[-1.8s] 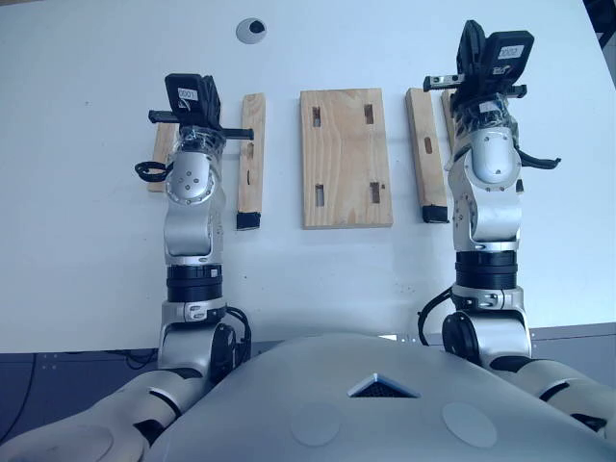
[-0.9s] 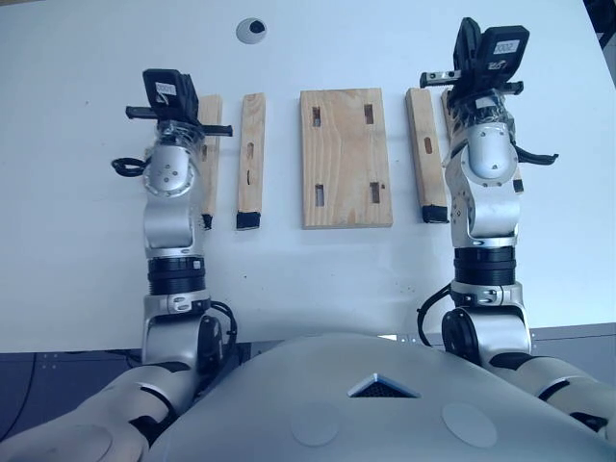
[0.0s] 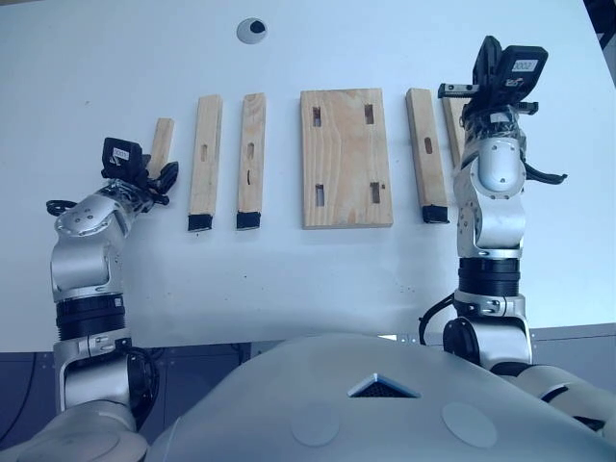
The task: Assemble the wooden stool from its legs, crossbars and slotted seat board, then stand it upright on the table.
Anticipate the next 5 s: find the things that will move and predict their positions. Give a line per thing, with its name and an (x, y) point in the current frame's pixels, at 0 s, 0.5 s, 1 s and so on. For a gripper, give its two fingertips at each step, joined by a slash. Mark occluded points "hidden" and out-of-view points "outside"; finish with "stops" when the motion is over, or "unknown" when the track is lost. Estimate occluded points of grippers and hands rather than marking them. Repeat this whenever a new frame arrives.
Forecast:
plain wooden crossbar: (159, 154) (149, 156) (148, 156) (204, 79) (259, 2) (325, 8) (380, 27) (431, 48) (462, 65) (489, 81) (492, 93)
left gripper: (149, 155)/(177, 163) (130, 145)/(158, 150) (133, 159)/(158, 168) (192, 79)/(217, 84) (250, 0)/(276, 0) (310, 5)/(332, 24) (306, 10)/(333, 36) (286, 16)/(320, 44) (285, 38)/(319, 66) (290, 65)/(320, 91) (290, 75)/(319, 101)
right gripper: (487, 37)/(494, 38) (487, 37)/(494, 38) (481, 37)/(488, 38) (438, 18)/(453, 19) (395, 0)/(419, 0) (379, 0)/(400, 0) (411, 6)/(428, 8) (455, 13)/(468, 17) (485, 28)/(496, 33) (512, 45)/(522, 51) (512, 57)/(523, 62)

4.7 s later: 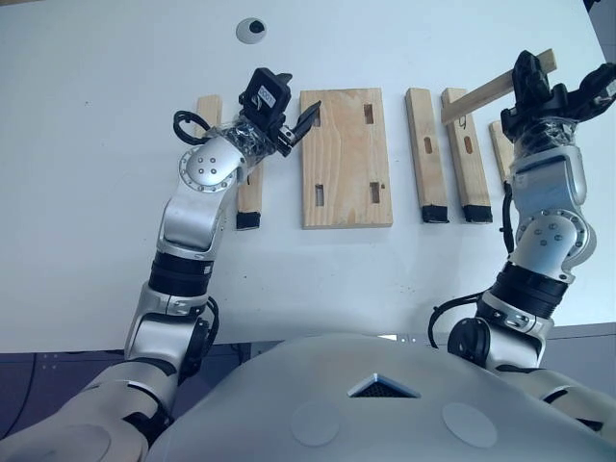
plain wooden crossbar: (500, 88) (487, 96) (474, 105) (466, 111) (466, 113) (464, 114) (462, 120) (460, 125) (467, 127) (464, 81) hidden
wooden leg with black tip: (426, 156) (426, 156) (426, 156) (426, 156) (425, 157) (427, 157) (433, 158) (439, 161) (443, 162) (425, 119) (434, 37)
wooden leg marked 9: (467, 156) (467, 156) (467, 156) (467, 156) (467, 156) (467, 156) (467, 158) (473, 158) (479, 158) stops
left gripper: (292, 75)/(321, 101) (289, 74)/(319, 100) (287, 74)/(317, 100) (285, 74)/(315, 99) (284, 75)/(314, 100) (283, 74)/(313, 98) (283, 75)/(313, 100) (280, 76)/(311, 99) (275, 78)/(307, 98) (270, 33)/(308, 44) (279, 4)/(316, 6)
right gripper: (523, 52)/(532, 58) (506, 60)/(517, 65) (489, 68)/(501, 73) (478, 75)/(492, 78) (477, 78)/(491, 81) (474, 80)/(487, 83) (466, 90)/(481, 94) (443, 130)/(466, 128) (426, 175)/(458, 166) (418, 151)/(450, 141) (415, 46)/(452, 27)

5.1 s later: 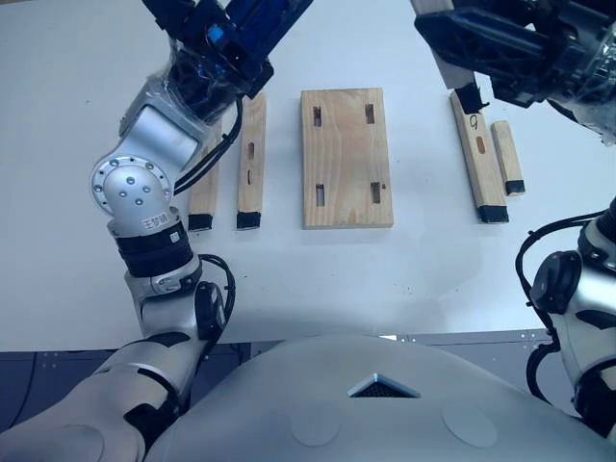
plain wooden crossbar: hidden hidden (388, 18) (366, 60) (343, 101) (365, 125) (367, 124) (364, 120) (360, 115) (355, 110) (361, 117)
wooden leg with black tip: (438, 19) (393, 46) (350, 68) (310, 81) (270, 94) (295, 115) (297, 114) (295, 112) (290, 111) (286, 109) (291, 113)
left gripper: (281, 0)/(318, 0) (289, 0)/(321, 0) (294, 10)/(320, 14) (294, 35)/(313, 51) (295, 60)/(307, 87) (321, 81)/(331, 109) (323, 79)/(334, 109) (320, 76)/(330, 105) (313, 74)/(325, 100) (307, 71)/(319, 94) (315, 78)/(326, 106)
right gripper: (415, 22)/(452, 0) (393, 80)/(419, 43) (378, 127)/(399, 82) (376, 155)/(397, 115) (374, 184)/(395, 149) (381, 185)/(401, 151) (378, 194)/(395, 158) (378, 199)/(392, 160) stops

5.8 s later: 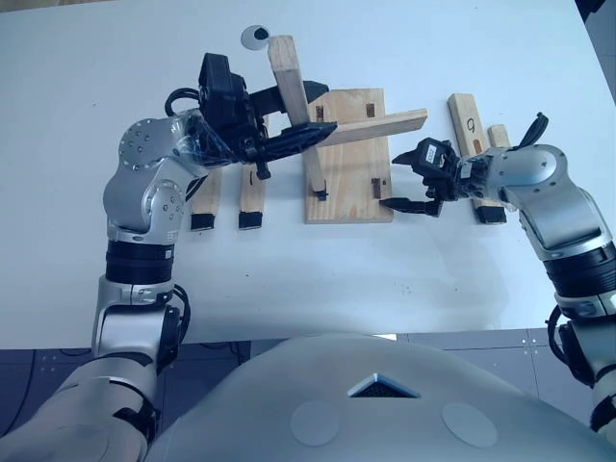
plain wooden crossbar: (370, 128) (366, 135) (375, 144) (364, 136) (369, 139) (362, 138) (362, 141) (363, 155) (360, 158) (358, 157) (349, 158)
wooden leg with black tip: (299, 119) (292, 133) (306, 133) (289, 133) (296, 132) (286, 134) (285, 136) (293, 143) (288, 152) (286, 150) (276, 149)
slotted wooden seat board: (346, 156) (346, 156) (346, 156) (346, 156) (346, 156) (346, 156) (346, 156) (338, 161) (339, 161) (339, 161) (334, 159)
left gripper: (328, 88)/(338, 125) (320, 107)/(329, 144) (339, 110)/(342, 151) (318, 110)/(325, 148) (327, 111)/(332, 149) (317, 115)/(321, 152) (317, 119)/(322, 157) (323, 132)/(326, 167) (319, 139)/(322, 174) (314, 148)/(319, 181) (229, 134)/(250, 160)
right gripper: (379, 201)/(392, 162) (379, 201)/(392, 162) (379, 201)/(392, 162) (378, 201)/(391, 162) (378, 201)/(391, 162) (377, 201)/(391, 162) (377, 201)/(391, 162) (373, 203)/(387, 163) (375, 203)/(389, 163) (372, 203)/(387, 163) (366, 204)/(382, 165)

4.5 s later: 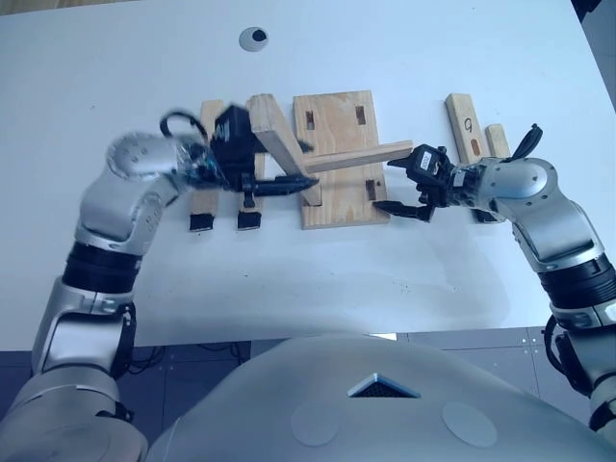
plain wooden crossbar: (358, 157) (349, 158) (334, 158) (334, 158) (334, 158) (334, 158) (339, 160) stops
wooden leg with black tip: (286, 150) (276, 149) (259, 145) stops
slotted wooden seat board: (339, 161) (334, 159) (326, 159) (326, 159) (326, 159) (326, 159) (332, 159) stops
wooden leg with black tip and pen stroke: (251, 162) (251, 162) (251, 162) (251, 162) (251, 162) (250, 164) (220, 81) hidden (409, 2) (423, 10) (434, 44)
wooden leg with black tip: (205, 163) (205, 163) (205, 163) (199, 167) (199, 167) (198, 167) (195, 164) stops
left gripper: (314, 148)/(319, 181) (229, 134)/(250, 160) (180, 158)/(220, 168) (173, 146)/(209, 158) (207, 131)/(249, 149) (236, 184)/(271, 195) (201, 109)/(235, 115) outside (371, 0)/(403, 23) (380, 12)/(407, 58) (335, 8)/(362, 38)
right gripper: (372, 203)/(387, 163) (366, 204)/(382, 165) (354, 205)/(374, 169) (354, 205)/(376, 170) (354, 205)/(376, 170) (354, 205)/(376, 170) (376, 182)/(397, 154) outside outside outside outside

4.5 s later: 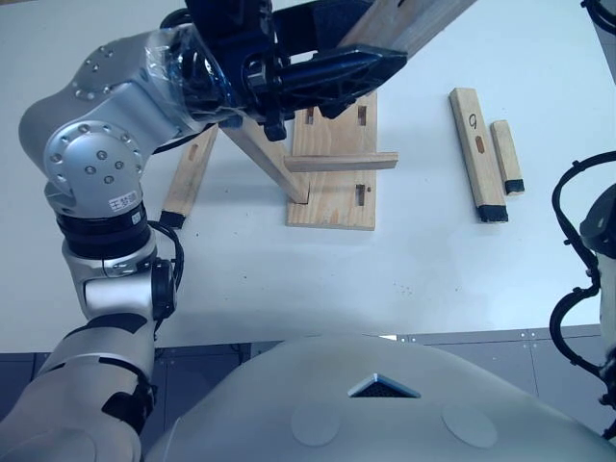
plain wooden crossbar: (342, 162) (342, 162) (342, 162) (342, 162) (339, 155) (336, 148) (341, 133) (340, 130) (334, 132) (325, 131) (312, 124)
wooden leg with black tip: (264, 146) (264, 146) (264, 146) (264, 146) (261, 139) (259, 132) (265, 122) (264, 122) (259, 126) (249, 123) (237, 112)
slotted wooden seat board: (333, 159) (333, 159) (333, 159) (333, 159) (331, 154) (328, 150) (328, 141) (326, 138) (321, 139) (316, 136) (312, 126)
wooden leg with black tip and pen stroke: (423, 10) (434, 44) (444, 78) (454, 112) (442, 117) (430, 123) (430, 114) (422, 105) (409, 107) (399, 108) (384, 103)
left gripper: (380, 12)/(407, 58) (335, 8)/(362, 38) (290, 4)/(317, 19) (245, 0)/(271, 0) (257, 22)/(286, 31) (269, 43)/(300, 63) (284, 52)/(316, 68) (293, 55)/(325, 71) (298, 58)/(331, 75) outside (350, 47)/(363, 50)
right gripper: outside outside outside (452, 84)/(462, 62) (433, 105)/(439, 77) (414, 127)/(417, 91) (415, 126)/(415, 89) (405, 120)/(402, 83) (392, 126)/(386, 89) (381, 127)/(376, 90) (366, 121)/(364, 83)

